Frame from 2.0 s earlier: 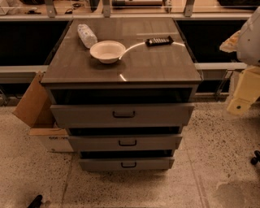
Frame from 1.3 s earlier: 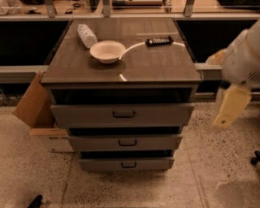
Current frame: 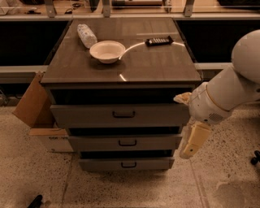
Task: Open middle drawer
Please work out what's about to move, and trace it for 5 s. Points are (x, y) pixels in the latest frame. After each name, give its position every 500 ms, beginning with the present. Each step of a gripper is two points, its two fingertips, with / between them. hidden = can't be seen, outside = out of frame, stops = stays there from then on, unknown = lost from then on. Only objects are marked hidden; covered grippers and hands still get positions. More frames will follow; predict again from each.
robot gripper: (173, 99)/(183, 157) (168, 111)/(176, 164) (160, 123)/(167, 170) (154, 131)/(161, 175) (154, 132)/(160, 176) (151, 135)/(158, 177) (150, 137)/(157, 178) (150, 136)/(157, 176) (149, 134)/(156, 174) (149, 133)/(156, 171) (148, 133)/(154, 167)

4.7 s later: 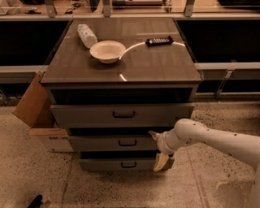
gray middle drawer with black handle: (125, 140) (125, 141) (125, 142) (125, 146) (125, 151) (125, 152) (125, 152) (125, 152) (125, 153) (125, 155) (125, 161)
robot gripper: (149, 132)/(156, 170) (148, 134)/(153, 166) (147, 136)/(150, 161) (147, 144)/(149, 159) (149, 150)/(152, 167) (151, 145)/(156, 177) (152, 142)/(158, 182) (153, 145)/(159, 186) (153, 152)/(157, 186) (155, 162)/(156, 183) (156, 173)/(157, 183)

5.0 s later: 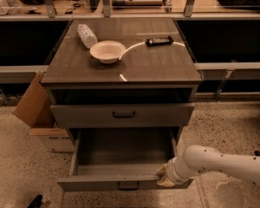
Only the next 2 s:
robot gripper: (156, 173)/(157, 183) (158, 170)/(158, 184) (159, 167)/(160, 185) (163, 159)/(164, 186) (172, 141)/(176, 186)

